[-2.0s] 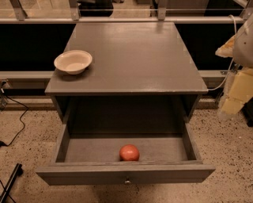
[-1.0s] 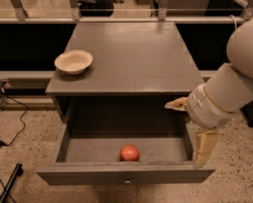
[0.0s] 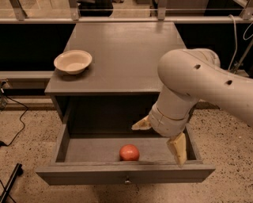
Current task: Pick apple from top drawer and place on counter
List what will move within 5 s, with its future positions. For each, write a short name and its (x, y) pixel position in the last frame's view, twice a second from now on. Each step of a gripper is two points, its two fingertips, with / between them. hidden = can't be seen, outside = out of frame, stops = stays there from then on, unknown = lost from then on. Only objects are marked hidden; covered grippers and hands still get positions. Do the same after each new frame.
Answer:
robot gripper: (132, 128)/(181, 165) (130, 127)/(178, 163) (123, 126)/(173, 157) (122, 127)/(172, 156) (119, 132)/(170, 155) (115, 137)/(165, 154) (111, 146)/(160, 154) (108, 151)/(156, 156) (106, 155)/(153, 158) (105, 156)/(151, 158) (109, 158)/(145, 159)

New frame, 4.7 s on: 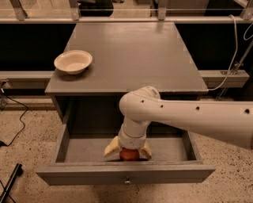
red apple: (129, 154) (129, 154) (129, 153) (134, 138) (141, 112) (140, 90) (139, 69) (136, 65) (135, 65) (134, 67) (133, 68)
robot gripper: (104, 156)/(150, 159) (111, 157)/(144, 159) (115, 156)/(142, 158) (120, 139)/(146, 144) (126, 114)/(153, 119) (125, 92)/(152, 98) (124, 70)/(151, 77) (123, 66)/(148, 74) (122, 65)/(146, 73) (121, 67)/(145, 75) (120, 68)/(144, 76)

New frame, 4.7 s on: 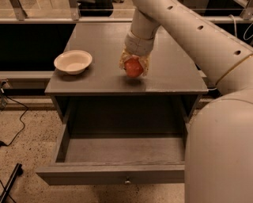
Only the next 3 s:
robot gripper: (121, 67)/(145, 75) (119, 68)/(143, 76) (117, 68)/(142, 77) (114, 67)/(144, 77) (106, 62)/(153, 77) (109, 59)/(156, 74) (116, 52)/(162, 69)

